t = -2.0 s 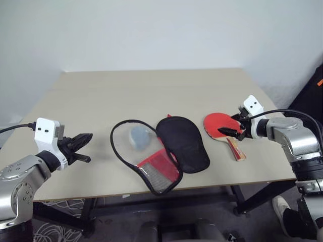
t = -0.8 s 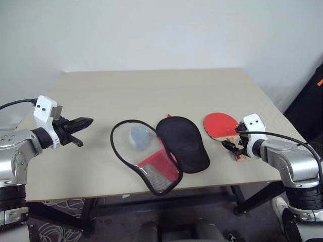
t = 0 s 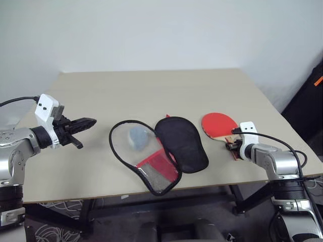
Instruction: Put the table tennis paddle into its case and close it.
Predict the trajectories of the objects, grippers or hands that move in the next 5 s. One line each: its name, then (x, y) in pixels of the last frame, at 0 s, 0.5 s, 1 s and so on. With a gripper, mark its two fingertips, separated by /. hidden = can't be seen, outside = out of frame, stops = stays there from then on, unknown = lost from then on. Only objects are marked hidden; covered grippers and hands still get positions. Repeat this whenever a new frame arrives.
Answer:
red table tennis paddle: (222, 131) (206, 135) (185, 139) (181, 138) (180, 136) (181, 136) (181, 136) stops
red and black paddle case: (161, 151) (161, 151) (161, 151) (163, 149) (164, 148) (164, 147) (165, 146) (171, 143) (184, 141) stops
left gripper: (96, 121)/(95, 119) (100, 121)/(99, 119) (103, 121)/(102, 120) (104, 122)/(103, 120) (105, 122)/(104, 120) (112, 126)/(111, 124) (127, 137)/(126, 135) (148, 140)/(147, 138) (186, 137)/(185, 136) (190, 159)/(189, 157) (183, 158)/(182, 156)
right gripper: (226, 146)/(236, 142) (211, 150)/(220, 146) (192, 155)/(200, 150) (187, 154)/(196, 149) (186, 152)/(195, 147) (187, 138)/(199, 133) (195, 119)/(208, 115) (201, 104)/(215, 100) (213, 98)/(229, 93) (208, 102)/(222, 98) (201, 105)/(215, 102)

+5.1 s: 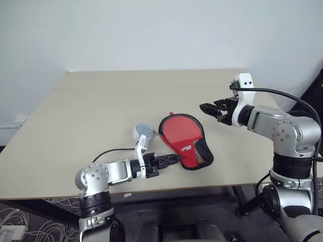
red table tennis paddle: (184, 136) (184, 136) (185, 135) (185, 136) (184, 141) (184, 155) (183, 163) stops
red and black paddle case: (186, 141) (186, 140) (187, 140) (187, 141) (186, 146) (185, 161) (185, 170) stops
left gripper: (182, 158)/(181, 156) (188, 157)/(186, 154) (195, 153)/(193, 151) (194, 154)/(191, 152) (185, 166)/(183, 164) (181, 185)/(180, 182) (182, 189)/(180, 187) (186, 175)/(185, 173) (190, 161)/(189, 160) (191, 163)/(190, 162) (191, 165)/(190, 164)
right gripper: (199, 106)/(213, 102) (197, 105)/(211, 102) (192, 107)/(206, 104) (191, 107)/(205, 104) (190, 105)/(204, 103) (187, 109)/(201, 107) (183, 108)/(196, 105) (177, 99)/(190, 94) (172, 90)/(184, 83) (154, 115)/(163, 106) (142, 135)/(150, 125)

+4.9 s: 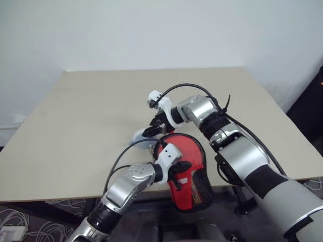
red table tennis paddle: (183, 163) (183, 163) (183, 163) (183, 163) (183, 163) (183, 163) (183, 162) (183, 162) (186, 161) (188, 161) (190, 162)
red and black paddle case: (184, 171) (183, 171) (183, 171) (183, 171) (183, 170) (183, 170) (183, 170) (184, 169) (187, 168) (188, 168) (190, 168)
blue plush zipper charm: (145, 139) (145, 138) (145, 136) (146, 130) (148, 123) (148, 122) (160, 116) (178, 112) (192, 113) (199, 116) (212, 122)
left gripper: (192, 165)/(191, 163) (190, 166)/(189, 165) (188, 166)/(187, 165) (187, 163)/(186, 162) (186, 160)/(185, 159) (183, 153)/(182, 151) (183, 153)/(182, 151) (184, 152)/(183, 151) (188, 148)/(187, 147) (191, 146)/(190, 145) (194, 145)/(193, 144)
right gripper: (142, 135)/(149, 125) (142, 138)/(150, 128) (144, 137)/(150, 130) (146, 131)/(151, 126) (148, 125)/(151, 121) (148, 124)/(151, 120) (156, 118)/(159, 114) (174, 114)/(177, 110) (187, 115)/(190, 112) (195, 117)/(198, 114) (210, 123)/(213, 119)

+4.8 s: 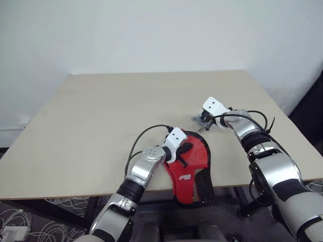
blue plush zipper charm: (205, 118) (223, 128) (223, 127) (224, 127) (223, 127) (224, 134) (224, 137) (224, 137) (229, 139) (235, 145) (239, 155)
right gripper: (202, 120)/(205, 116) (222, 128)/(224, 124) (219, 113)/(225, 106) (216, 98)/(227, 88) (218, 116)/(228, 110) (221, 128)/(229, 122) (219, 135)/(228, 128) (222, 135)/(227, 131) (229, 137)/(232, 134) (235, 143)/(238, 139) (238, 153)/(242, 148)

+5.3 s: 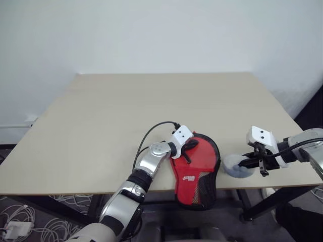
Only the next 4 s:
blue plush zipper charm: (238, 166) (245, 178) (248, 187) (245, 190) (242, 192) (242, 199) (244, 210) (241, 175) (235, 234)
left gripper: (198, 142)/(197, 141) (199, 143)/(198, 141) (200, 144)/(199, 143) (203, 148)/(202, 146) (205, 151)/(204, 149) (207, 153)/(207, 151) stops
right gripper: (238, 164)/(242, 156) (246, 179)/(248, 169) (250, 190)/(250, 179) (246, 192)/(248, 181) (243, 194)/(245, 182) (244, 202)/(245, 190) (248, 216)/(248, 203) (241, 176)/(244, 168) (247, 241)/(241, 229)

